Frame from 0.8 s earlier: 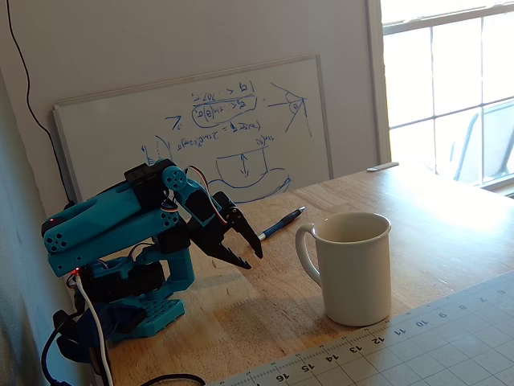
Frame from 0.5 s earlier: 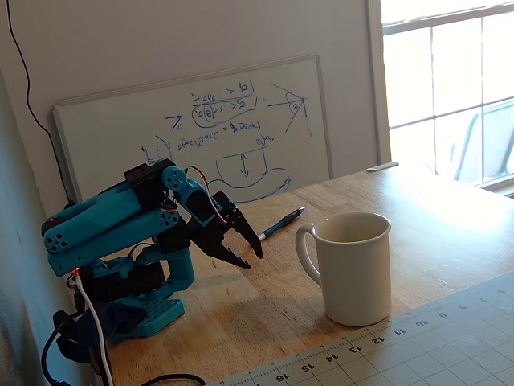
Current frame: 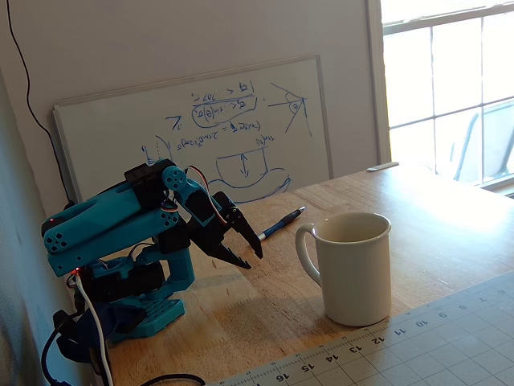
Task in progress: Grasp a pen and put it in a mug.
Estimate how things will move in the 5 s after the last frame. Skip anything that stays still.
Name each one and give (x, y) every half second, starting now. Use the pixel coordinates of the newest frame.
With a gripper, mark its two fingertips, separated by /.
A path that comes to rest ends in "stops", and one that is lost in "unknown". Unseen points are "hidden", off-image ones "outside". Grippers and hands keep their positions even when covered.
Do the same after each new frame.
blue and silver pen: (278, 226) (278, 226) (278, 226) (278, 226) (278, 226) (276, 226) (276, 227) (278, 225) (280, 221) (287, 191) (307, 142)
black robot gripper: (250, 268)/(261, 258) (250, 268)/(261, 258) (248, 243)/(268, 233) (247, 220)/(275, 211) (253, 208)/(283, 207) (270, 212)/(296, 215) (284, 216)/(305, 221) (282, 218)/(296, 223) (282, 216)/(291, 220) (291, 185)/(298, 188) (314, 133)/(317, 136)

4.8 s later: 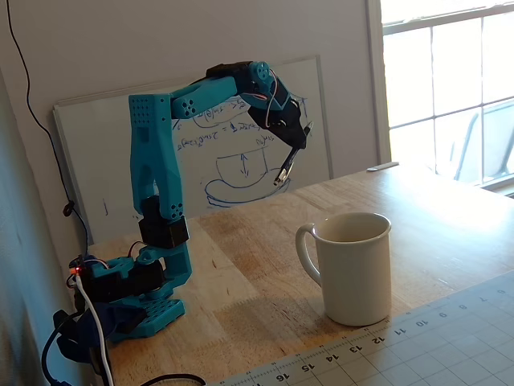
blue and silver pen: (294, 154) (327, 125) (345, 116) (341, 138) (341, 173) (352, 248) (353, 258) stops
black robot gripper: (301, 146)/(304, 148) (334, 114)/(336, 117) (351, 104)/(352, 108) (346, 124)/(346, 130) (342, 142)/(342, 152) (343, 139)/(341, 156) (336, 100)/(332, 100) (322, 139)/(322, 103) (296, 198)/(308, 168) (264, 241)/(276, 226) (253, 265)/(260, 257)

